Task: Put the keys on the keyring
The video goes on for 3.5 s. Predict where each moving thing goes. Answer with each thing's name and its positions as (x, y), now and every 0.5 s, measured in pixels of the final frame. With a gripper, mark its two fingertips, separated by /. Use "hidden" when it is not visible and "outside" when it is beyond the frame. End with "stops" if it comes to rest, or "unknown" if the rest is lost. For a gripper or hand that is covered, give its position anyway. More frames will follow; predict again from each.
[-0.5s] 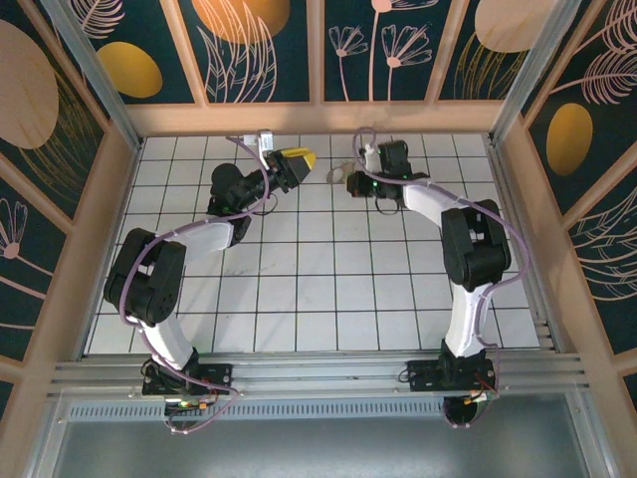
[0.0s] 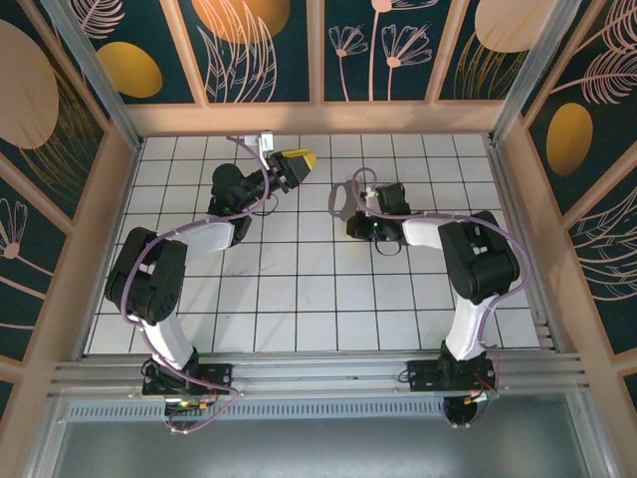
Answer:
robot's left gripper: (309, 152)/(314, 155) (310, 154)/(315, 157) (300, 160)/(312, 168) (236, 179)/(268, 184) (169, 221)/(206, 213) (164, 230)/(200, 221) (170, 217)/(205, 211) (171, 216)/(206, 211)
robot's right gripper: (347, 228)/(348, 228) (330, 244)/(339, 245) (341, 216)/(362, 217) (409, 180)/(439, 191) (449, 193)/(482, 208) (437, 211)/(470, 220) (430, 216)/(463, 222) (430, 215)/(464, 221)

